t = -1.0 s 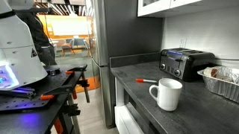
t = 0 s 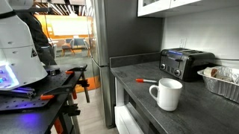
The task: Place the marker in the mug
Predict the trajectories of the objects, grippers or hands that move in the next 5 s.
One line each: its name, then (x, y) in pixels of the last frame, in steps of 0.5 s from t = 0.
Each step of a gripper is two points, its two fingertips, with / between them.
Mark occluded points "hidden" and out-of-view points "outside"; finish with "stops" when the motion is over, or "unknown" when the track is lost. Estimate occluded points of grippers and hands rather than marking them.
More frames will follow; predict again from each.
marker with red cap: (146, 81) (146, 81) (146, 81) (146, 81) (146, 81) (146, 81) (146, 81) (146, 81) (147, 81) (152, 80) (155, 77)
gripper: outside (138, 35)/(134, 32) (149, 57)/(146, 52) (151, 69)/(148, 63) (150, 77)/(147, 72) (154, 81)/(151, 74) (156, 83)/(154, 77) (153, 84)/(151, 79) (153, 83)/(152, 81) (157, 82)/(157, 81) (166, 76)/(165, 75)

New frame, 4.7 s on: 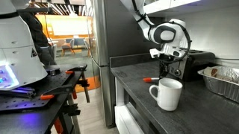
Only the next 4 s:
marker with red cap: (155, 80) (156, 76) (157, 72) (161, 68) (168, 66) (176, 63) (181, 68) (176, 82) (170, 95)
gripper: (161, 81)/(160, 79) (167, 75)/(167, 74) (165, 71)/(165, 71) (168, 66)/(168, 66) (175, 63)/(176, 63) (182, 58)/(183, 58) (193, 61)/(195, 61) (187, 74)/(189, 74) (180, 79)/(184, 78)

